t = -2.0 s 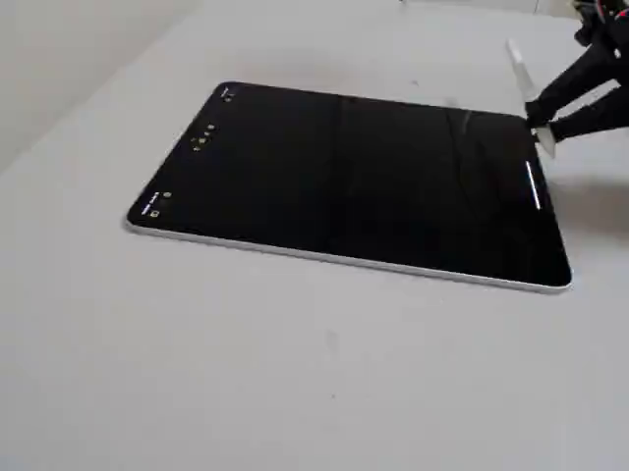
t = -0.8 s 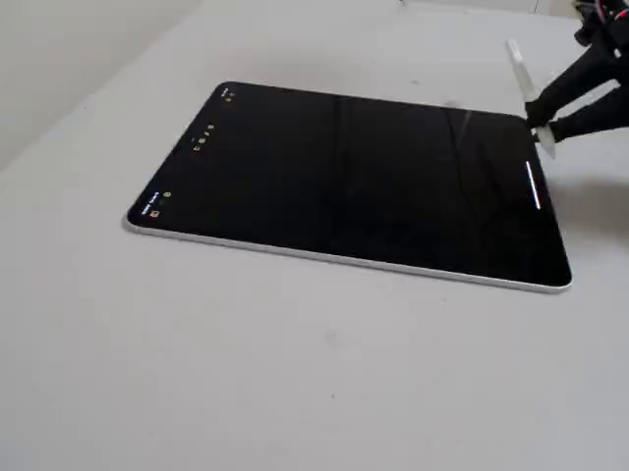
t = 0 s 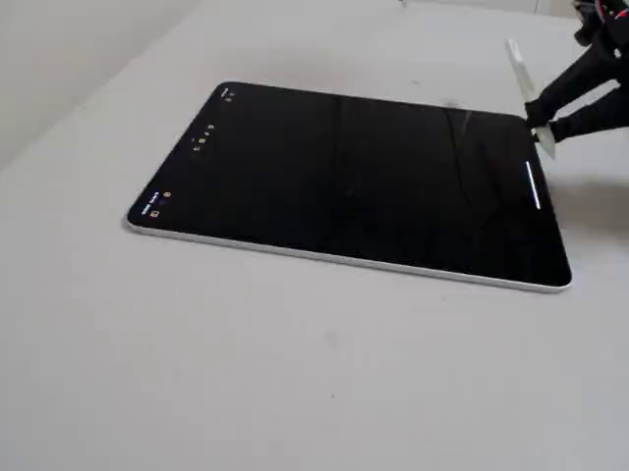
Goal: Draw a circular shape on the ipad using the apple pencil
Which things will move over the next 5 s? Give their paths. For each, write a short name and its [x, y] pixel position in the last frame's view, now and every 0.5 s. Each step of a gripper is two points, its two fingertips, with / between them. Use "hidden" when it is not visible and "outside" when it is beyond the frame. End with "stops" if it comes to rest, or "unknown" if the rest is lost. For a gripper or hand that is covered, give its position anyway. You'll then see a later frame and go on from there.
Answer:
white Apple Pencil: [531, 98] [531, 98] [509, 64] [476, 5] [391, 17] [332, 47] [325, 55] [318, 64] [322, 71] [334, 77] [340, 77]
black robot gripper: [531, 114]/[543, 134] [531, 115]/[543, 135] [512, 85]/[519, 103] [468, 17]/[471, 25] [383, 34]/[385, 35] [328, 80]/[330, 73] [321, 91]/[325, 83] [314, 102]/[319, 93] [319, 110]/[325, 100] [333, 118]/[339, 107] [340, 119]/[347, 107]

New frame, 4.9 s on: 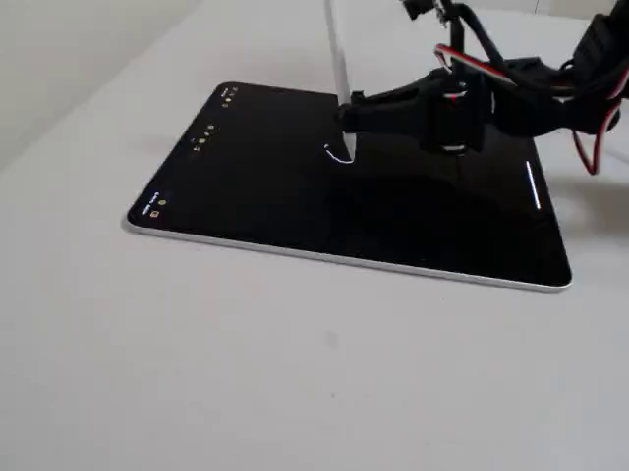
white Apple Pencil: [341, 78] [337, 76] [318, 68] [284, 77] [261, 71] [257, 69] [284, 37] hidden hidden hidden [496, 93]
black robot gripper: [340, 120]/[347, 108] [338, 117]/[345, 105] [328, 113]/[335, 100] [323, 119]/[331, 104] [306, 119]/[314, 103] [299, 119]/[306, 102] [307, 72]/[314, 61] outside outside outside [526, 81]/[534, 103]

